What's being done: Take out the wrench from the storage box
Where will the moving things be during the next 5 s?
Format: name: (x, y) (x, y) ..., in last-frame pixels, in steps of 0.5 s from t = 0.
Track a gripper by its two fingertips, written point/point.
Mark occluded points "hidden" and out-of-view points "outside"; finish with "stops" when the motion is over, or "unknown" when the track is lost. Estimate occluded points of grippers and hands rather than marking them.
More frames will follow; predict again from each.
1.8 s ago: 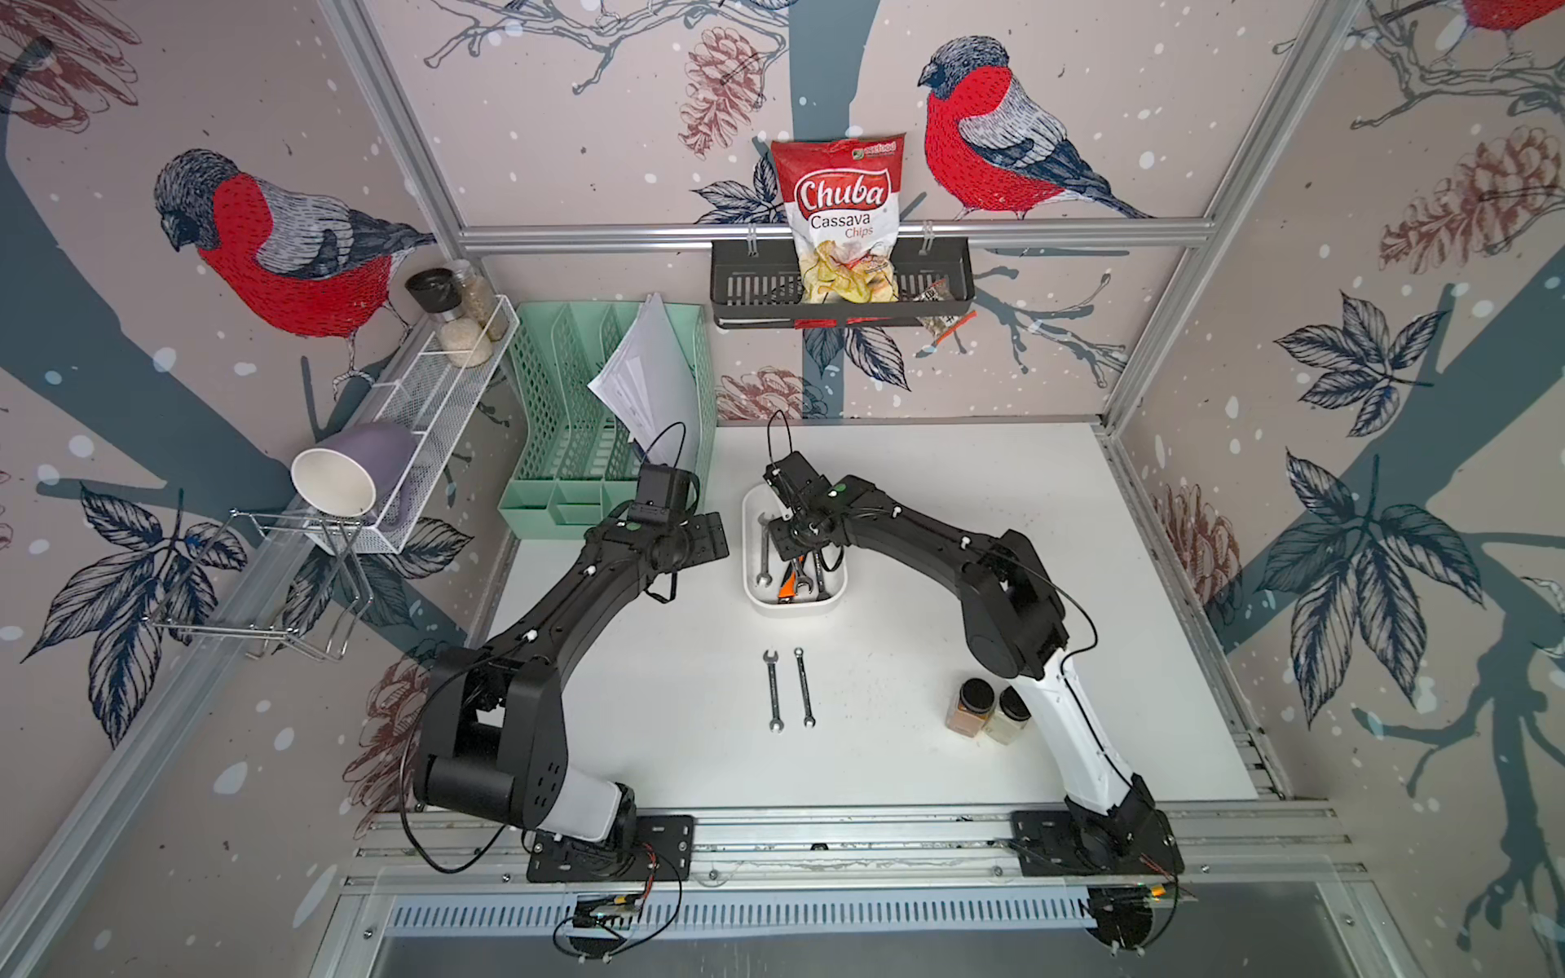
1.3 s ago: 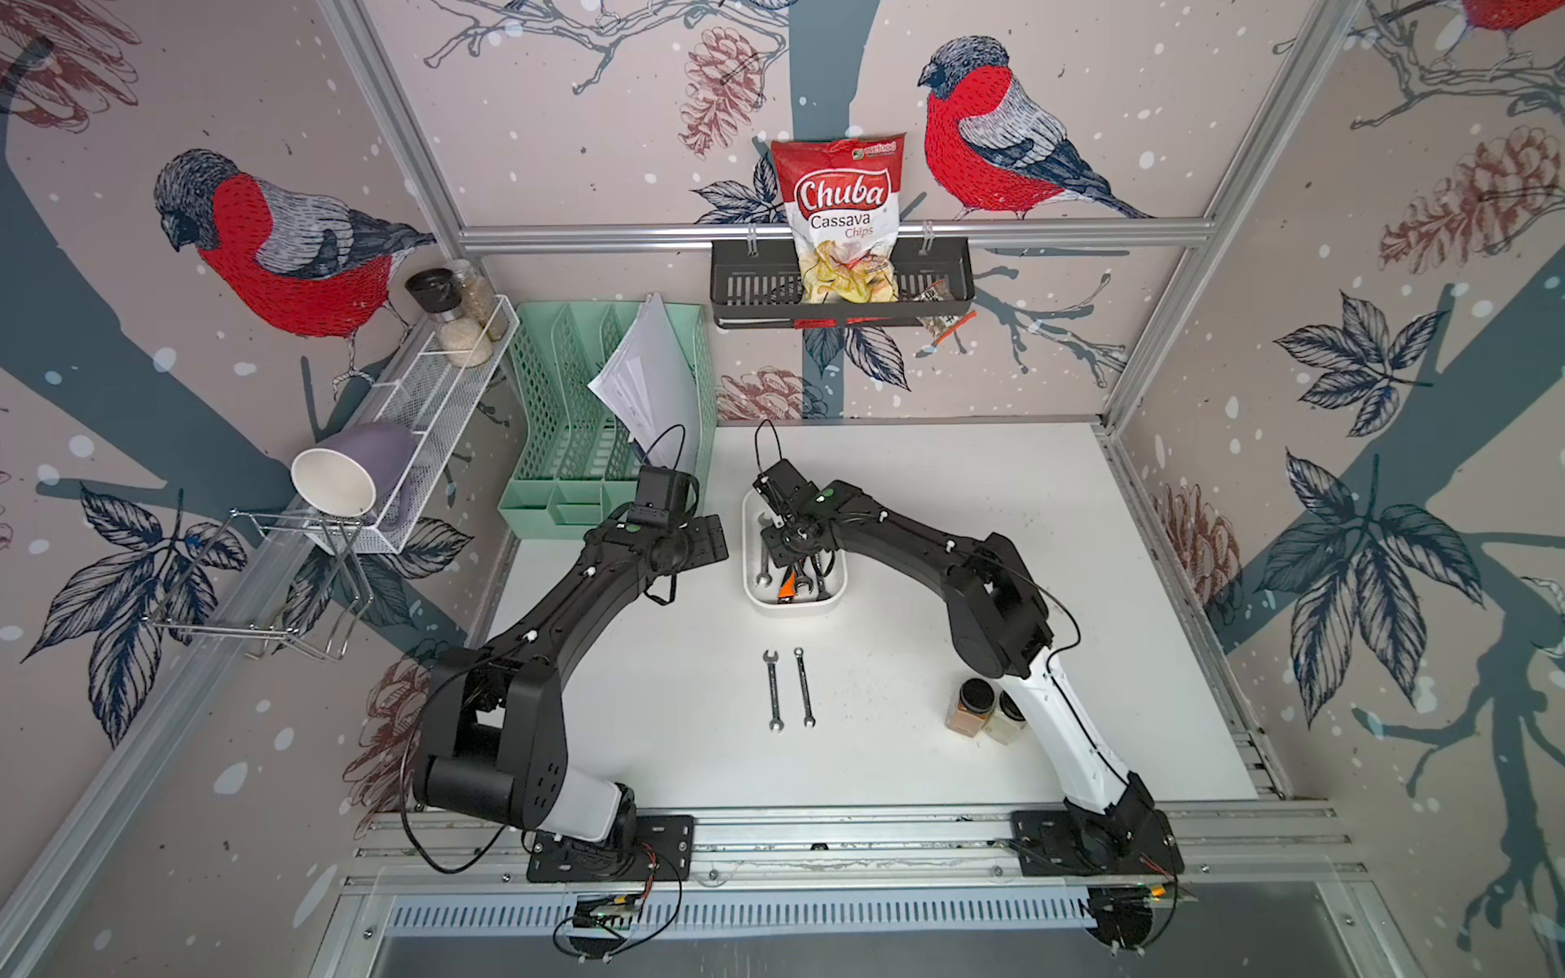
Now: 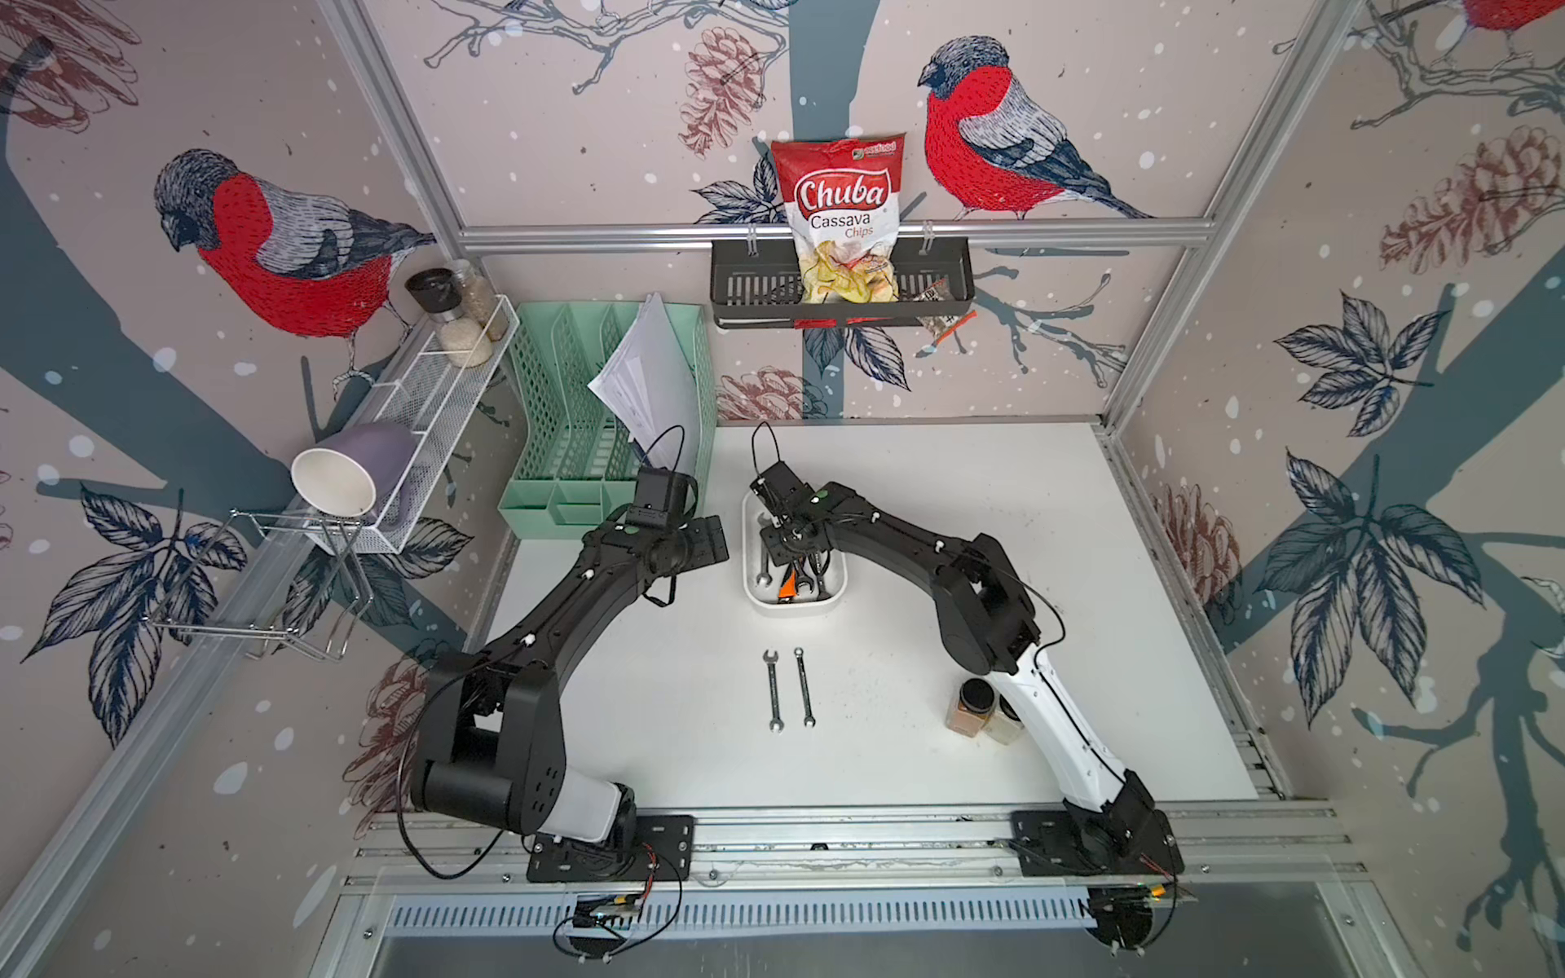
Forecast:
robot's right gripper: (777, 548)/(793, 541) (778, 545)/(790, 540) (781, 543)/(790, 539) (786, 536)/(795, 531) (782, 522)/(791, 518) (777, 499)/(787, 496) (792, 540)/(803, 537) (788, 557)/(807, 547) (783, 559)/(800, 542) (772, 558)/(787, 542) (774, 557)/(779, 551)

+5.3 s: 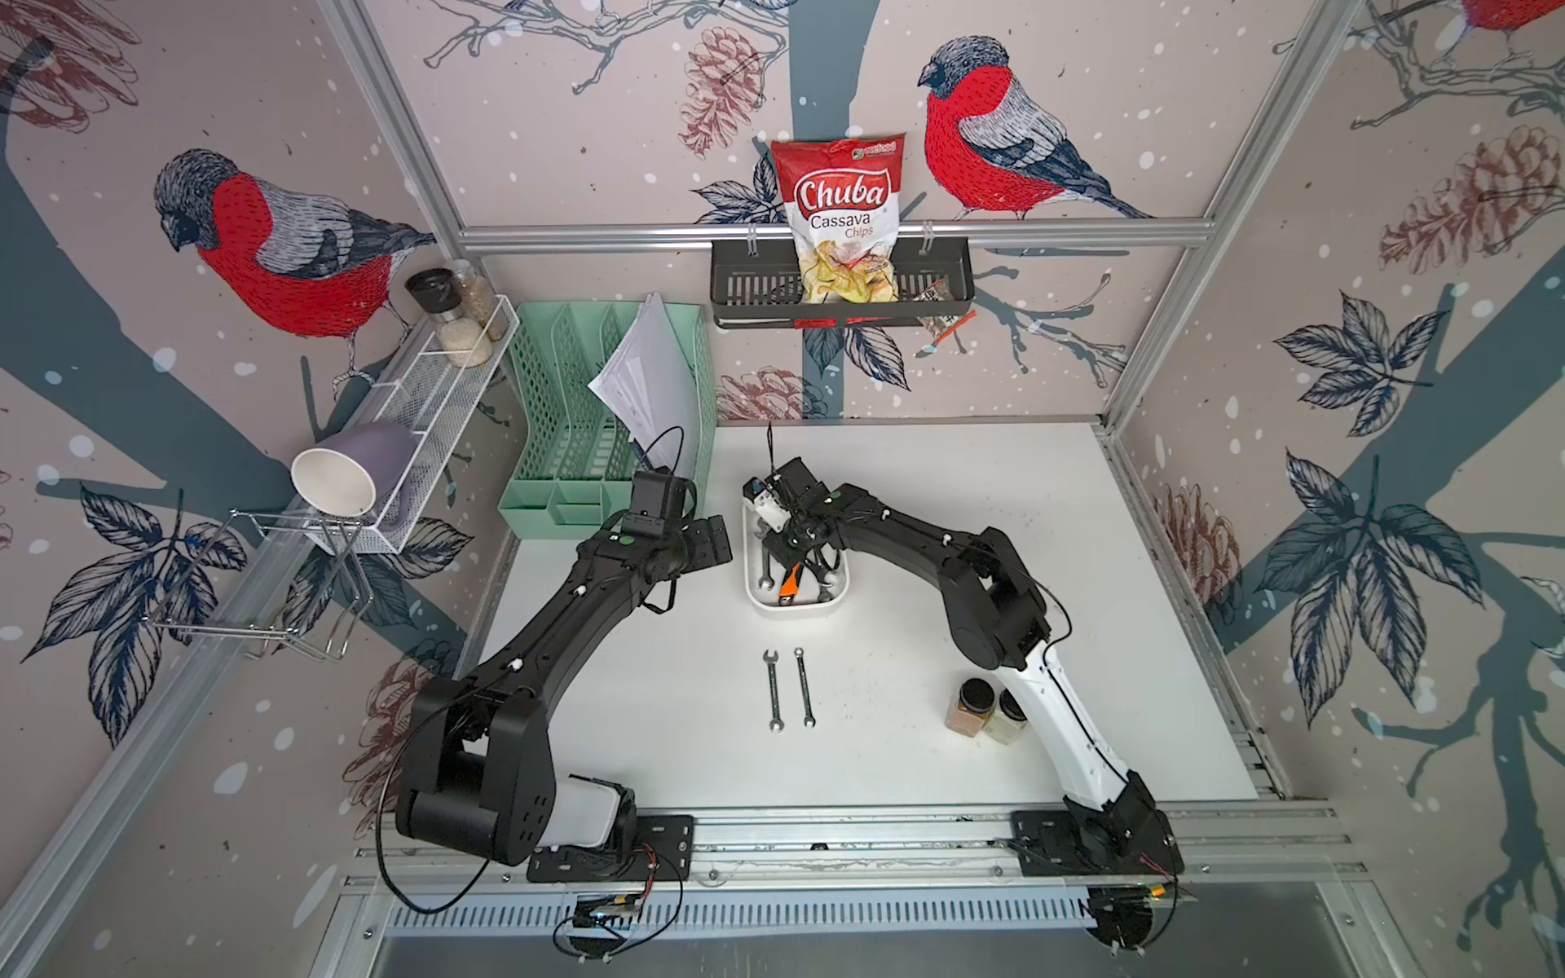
large steel wrench: (802, 543) (800, 513) (805, 487) (843, 616) (859, 667) (854, 670) (847, 671) (841, 678) stops
robot's right gripper: (774, 547)/(780, 541) (776, 509)/(783, 505) (775, 478)/(784, 476) (812, 585)/(822, 582) (841, 645)/(850, 644) (839, 649)/(849, 649) (829, 652)/(839, 652) (830, 656)/(840, 656) (830, 659)/(844, 659) (831, 600)/(847, 600) (805, 528)/(818, 526)

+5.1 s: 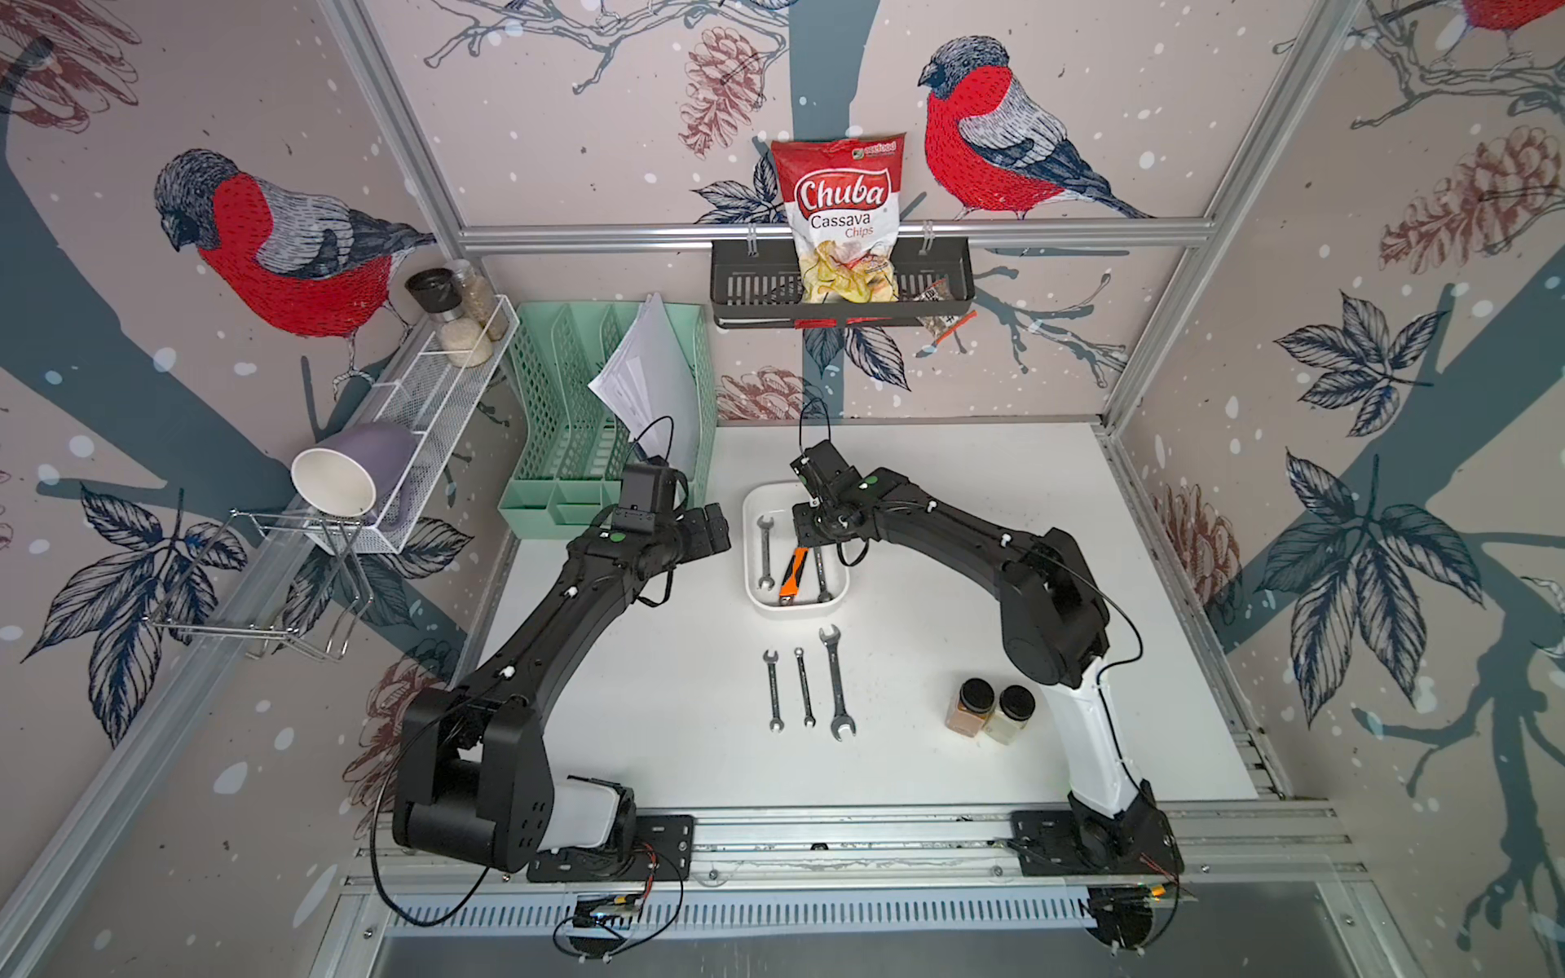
small steel wrench: (819, 565) (819, 565) (819, 565) (819, 565) (819, 564) (819, 563) (819, 560) (814, 531) (861, 524) (896, 540) (905, 554)
robot's right gripper: (804, 531)/(817, 528) (808, 555)/(822, 551) (804, 554)/(818, 550) (807, 556)/(822, 550) (808, 560)/(823, 554) (810, 555)/(819, 552) (814, 553)/(819, 552) (807, 528)/(811, 527) (846, 495)/(851, 494) (889, 527)/(893, 527) (897, 543)/(901, 543)

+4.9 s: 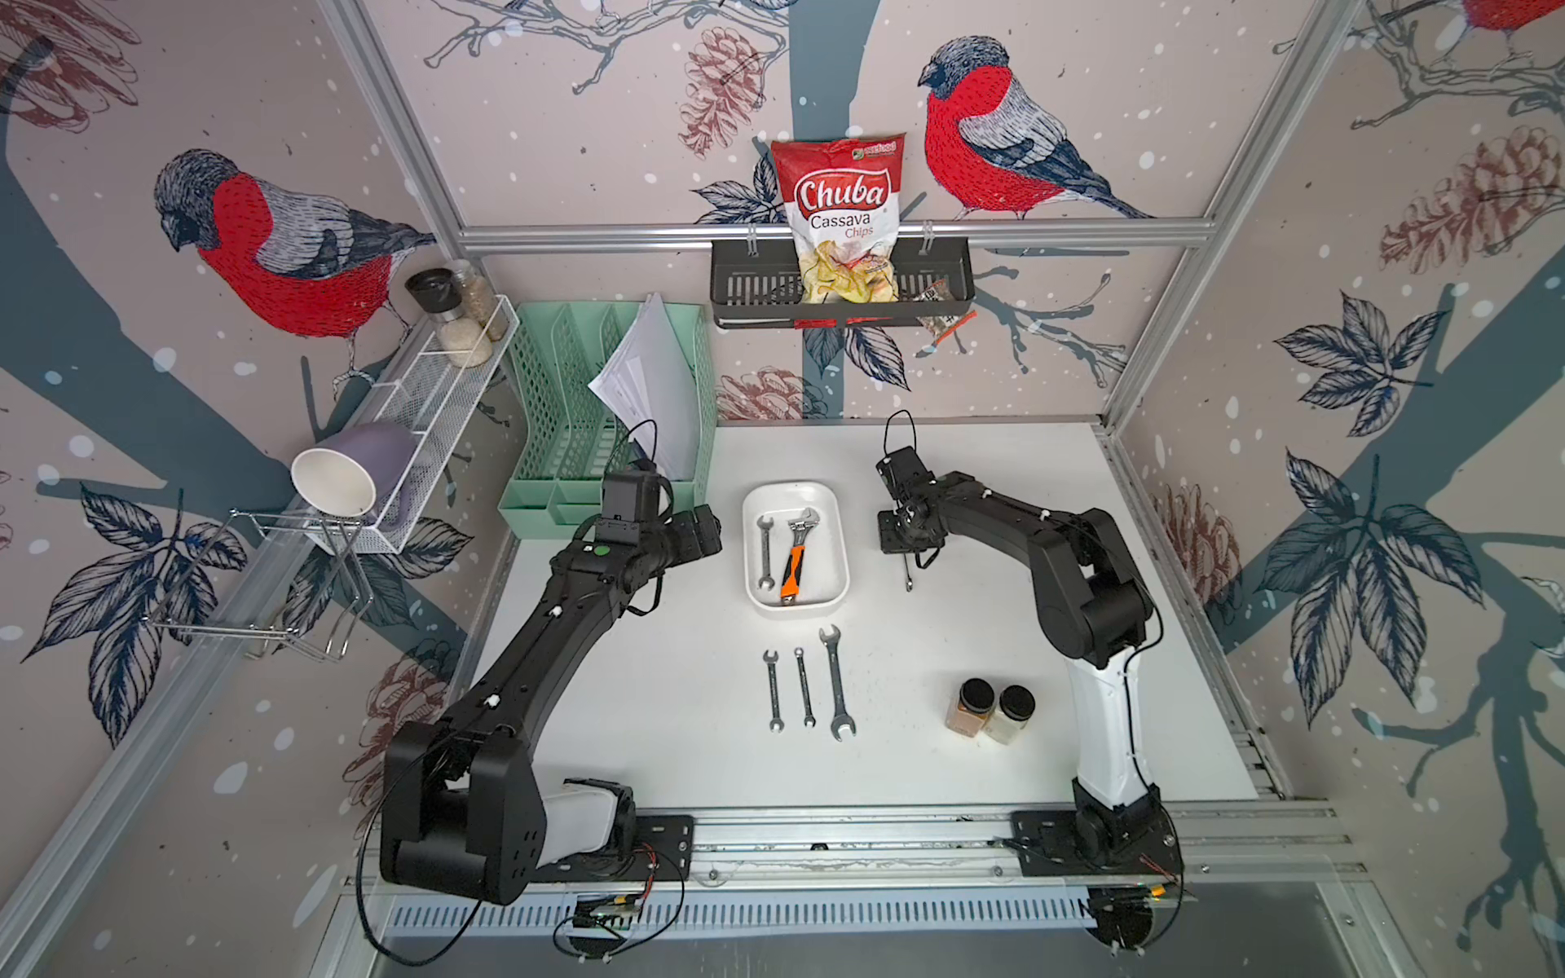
robot's right gripper: (896, 543)/(901, 543) (892, 538)/(903, 538) (895, 538)/(910, 537) (894, 539)/(908, 539) (899, 539)/(908, 539) (891, 524)/(909, 523) (814, 509)/(842, 507) (774, 543)/(817, 535) (783, 556)/(816, 549) stops

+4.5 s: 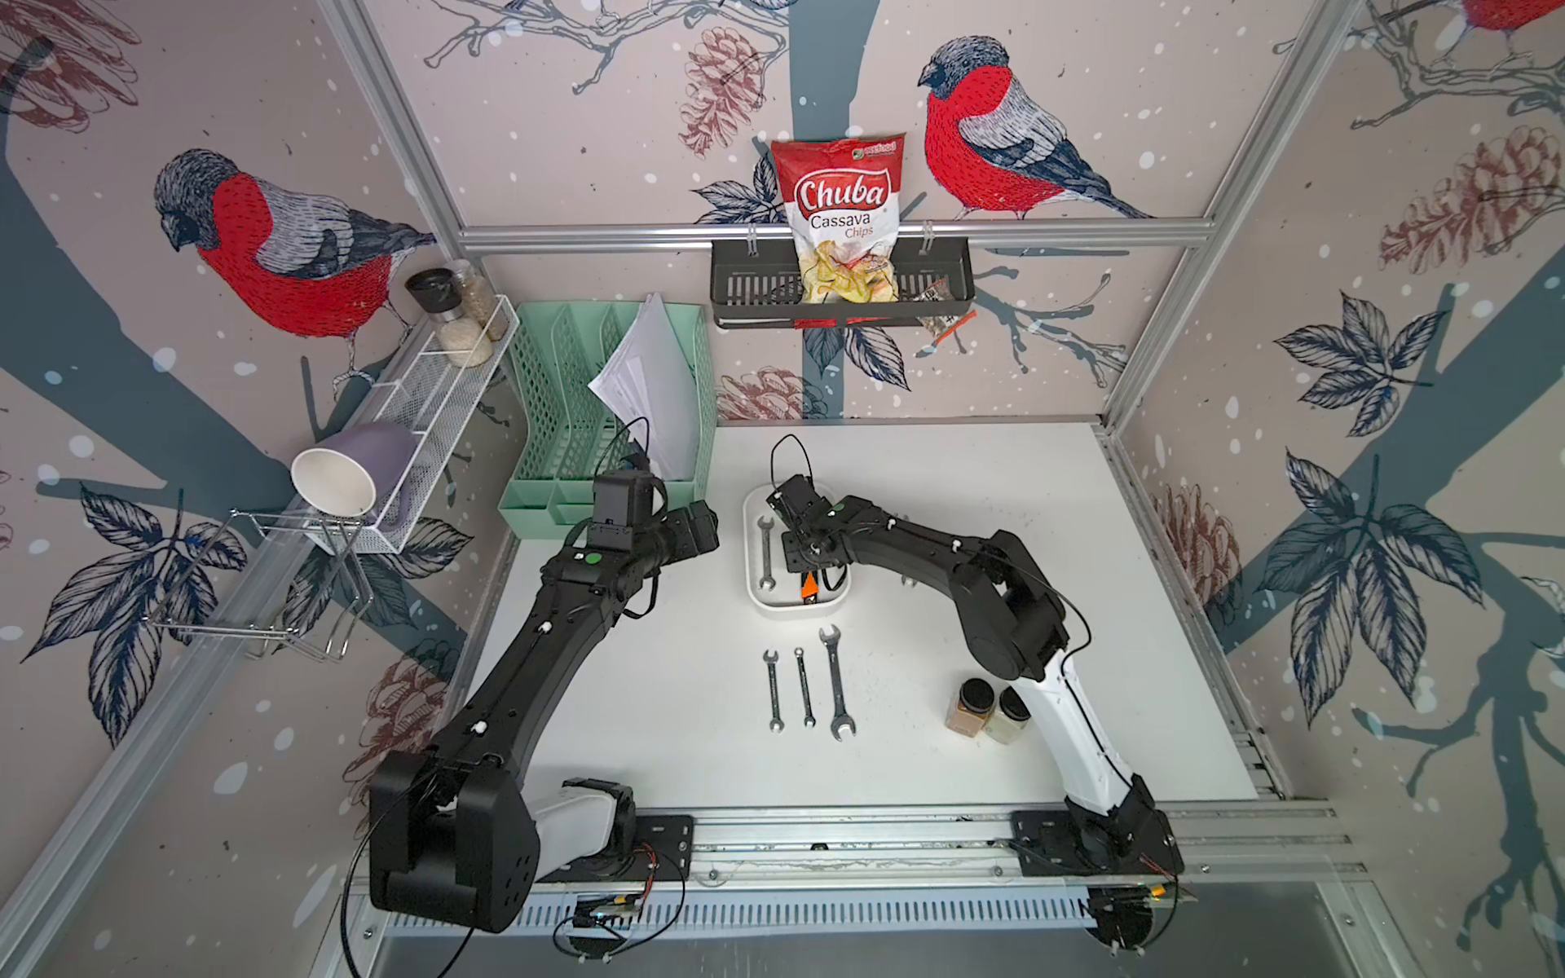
orange-handled adjustable wrench: (807, 557) (805, 557) (806, 555) (806, 549) (805, 534) (820, 506) (888, 514) (949, 546) stops
robot's right gripper: (799, 555)/(818, 551) (794, 551)/(816, 546) (795, 549)/(808, 547) (793, 544)/(806, 542) (784, 524)/(798, 522) (796, 481)/(810, 480) (880, 491)/(895, 491) (938, 532)/(951, 533) (936, 540)/(950, 541) (933, 542)/(954, 542) (907, 489)/(931, 488)

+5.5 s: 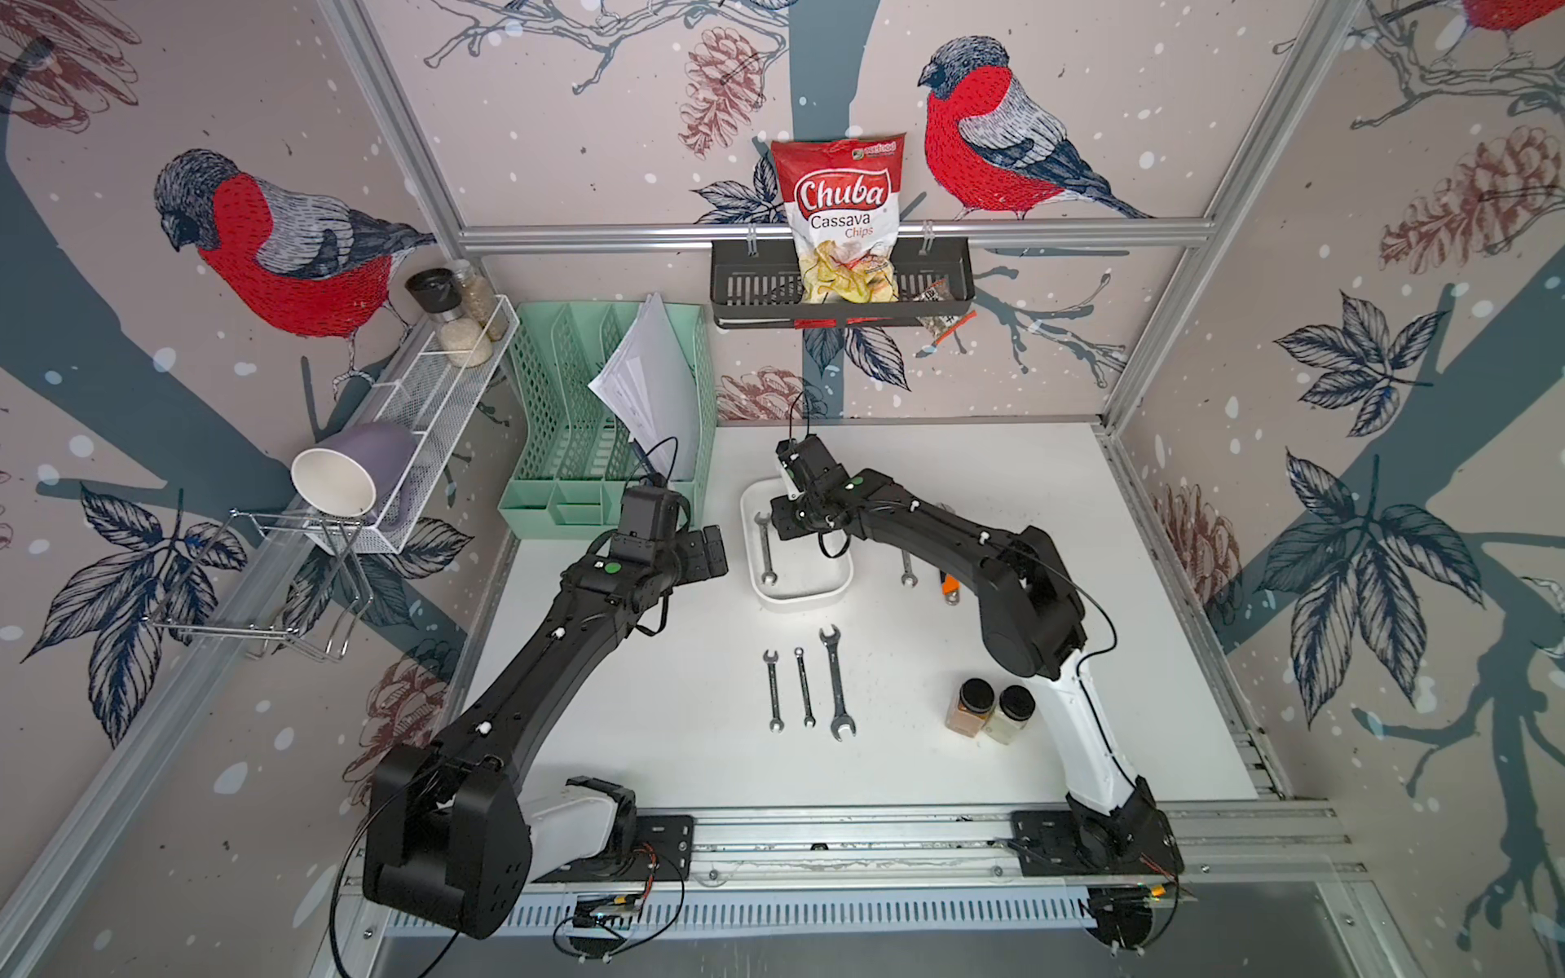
small steel wrench: (765, 548) (765, 548) (780, 543) (808, 545) (809, 543) (809, 541) (809, 531) (813, 515) (844, 500) (883, 545) (883, 553)
robot's right gripper: (771, 521)/(794, 514) (757, 552)/(782, 542) (785, 548)/(797, 544) (807, 550)/(819, 546) (798, 538)/(812, 534) (804, 542)/(811, 540) (802, 527)/(809, 526) (799, 508)/(806, 506) (841, 487)/(849, 485) (876, 537)/(884, 536) (873, 547)/(881, 547)

